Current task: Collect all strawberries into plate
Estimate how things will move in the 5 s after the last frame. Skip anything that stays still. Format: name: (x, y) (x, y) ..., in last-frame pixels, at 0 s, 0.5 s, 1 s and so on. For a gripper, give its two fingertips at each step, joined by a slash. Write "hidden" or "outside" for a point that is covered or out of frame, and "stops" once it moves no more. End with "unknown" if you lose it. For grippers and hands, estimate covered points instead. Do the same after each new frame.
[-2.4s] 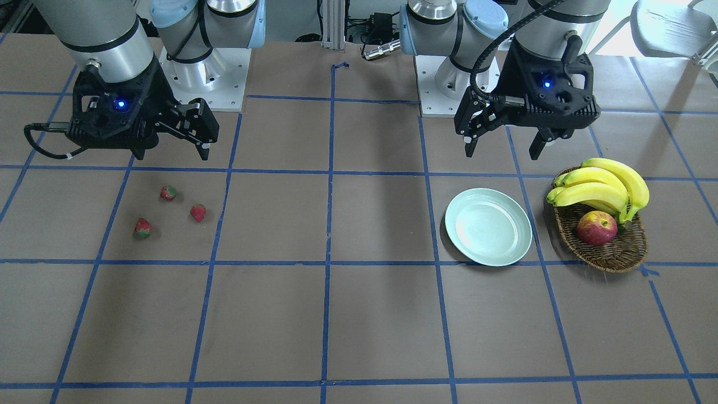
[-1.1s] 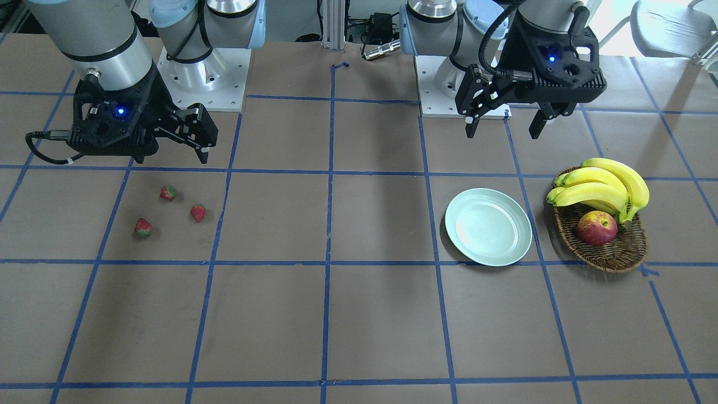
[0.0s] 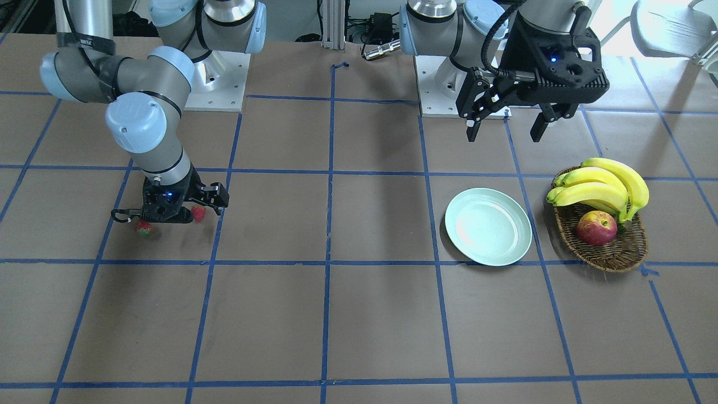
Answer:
red strawberry: (197, 212) (199, 213) (206, 213) (222, 214) (290, 224) (346, 233) (348, 236) stops
robot's left gripper: (530, 139)/(474, 139) (531, 141)/(475, 140) (531, 141)/(475, 141) (531, 142)/(475, 141) (531, 142)/(475, 141) (532, 142)/(476, 141) (532, 142)/(476, 141) (531, 143)/(475, 142) (506, 156)/(452, 151) (437, 222)/(388, 213) (382, 257)/(342, 247)
robot's right gripper: (219, 211)/(180, 210) (222, 215)/(191, 214) (211, 215)/(197, 215) (230, 217)/(216, 216) (301, 223)/(288, 221) (358, 238)/(345, 236) (368, 239)/(339, 234) (344, 234)/(305, 229) (249, 221)/(205, 216) (175, 218)/(129, 218) (156, 217)/(115, 220)

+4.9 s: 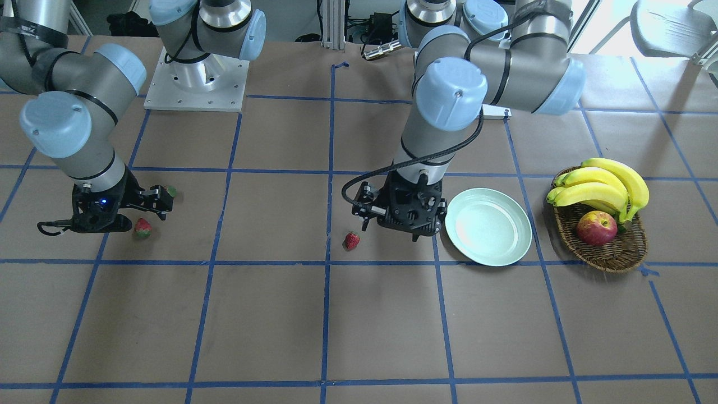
red strawberry: (351, 240) (351, 240) hidden hidden hidden hidden hidden (496, 244) stops
red strawberry with green cap: (142, 228) (142, 228) (144, 228) (186, 225) (240, 222) (287, 220) hidden hidden hidden (347, 231) hidden
robot's left gripper: (388, 254)/(346, 244) (367, 257)/(331, 248) (361, 251)/(330, 244) (353, 252)/(336, 248) (357, 255)/(343, 252) (429, 266)/(414, 263) (479, 259)/(466, 256) (495, 253)/(482, 251) (507, 251)/(476, 246) (444, 237)/(404, 235) (378, 228)/(342, 229)
robot's right gripper: (157, 216)/(114, 218) (159, 225)/(122, 227) (158, 227)/(140, 228) (156, 227)/(142, 228) (216, 221)/(202, 222) (309, 222)/(296, 221) (355, 233)/(342, 232) (364, 237)/(333, 233) (301, 239)/(260, 234) (208, 220)/(167, 216) (179, 201)/(138, 200)

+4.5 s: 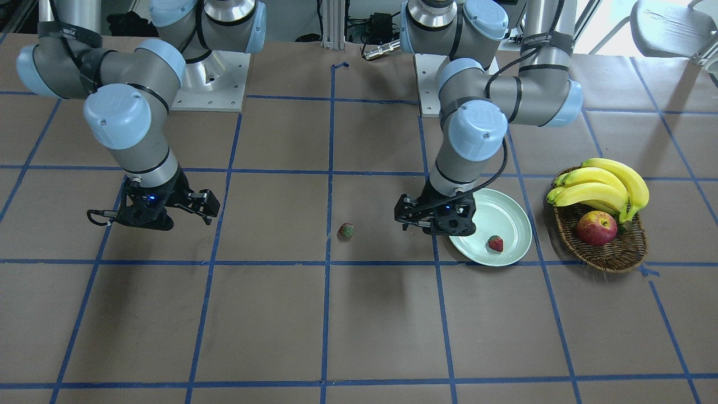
red strawberry with green cap: (347, 231) hidden hidden hidden hidden hidden hidden hidden (484, 229) stops
red strawberry with green cap: hidden hidden (168, 193) (168, 193) (198, 200) (244, 210) (290, 220) hidden hidden hidden (368, 221)
robot's left gripper: (447, 238)/(407, 236) (379, 228)/(344, 229) (364, 238)/(329, 239) (358, 242)/(327, 243) (348, 242)/(334, 242) (398, 247)/(383, 247) (482, 244)/(467, 243) (496, 238)/(483, 237) (508, 240)/(484, 238) (507, 234)/(467, 232) (438, 223)/(398, 226)
robot's right gripper: (211, 221)/(169, 216) (179, 201)/(138, 200) (185, 197)/(147, 198) (184, 196)/(157, 197) (175, 201)/(161, 201) (209, 213)/(196, 213) (301, 225)/(289, 225) (367, 233)/(355, 233) (382, 229)/(353, 229) (364, 211)/(322, 211) (292, 185)/(245, 183)

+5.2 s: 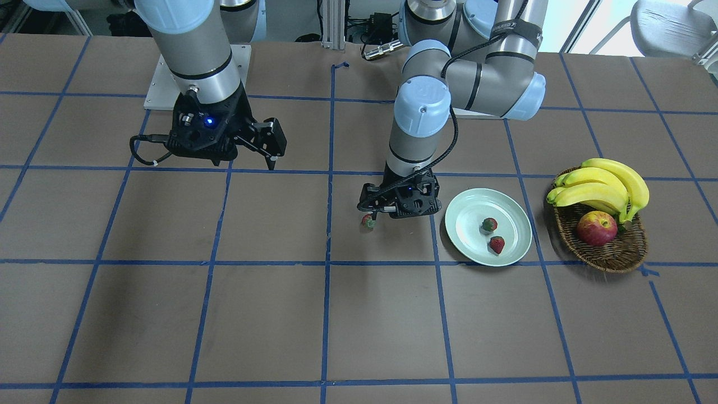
red strawberry with green cap: (368, 221) hidden hidden hidden hidden hidden hidden hidden (475, 242) stops
robot's left gripper: (414, 220)/(375, 224) (381, 223)/(344, 228) (375, 231)/(344, 234) (367, 234)/(353, 234) (378, 241)/(365, 241) (454, 244)/(440, 243) (483, 245)/(470, 243) (491, 248)/(469, 245) (527, 209)/(478, 206) (500, 143)/(445, 139) (516, 137)/(458, 132)
robot's right gripper: (272, 167)/(223, 163) (249, 134)/(192, 135) (217, 156)/(155, 153) (202, 152)/(141, 143) (201, 149)/(140, 141) (201, 132)/(142, 123) (216, 124)/(159, 117) (222, 128)/(167, 119) (194, 140)/(140, 129) (204, 140)/(149, 130) (225, 140)/(170, 132)

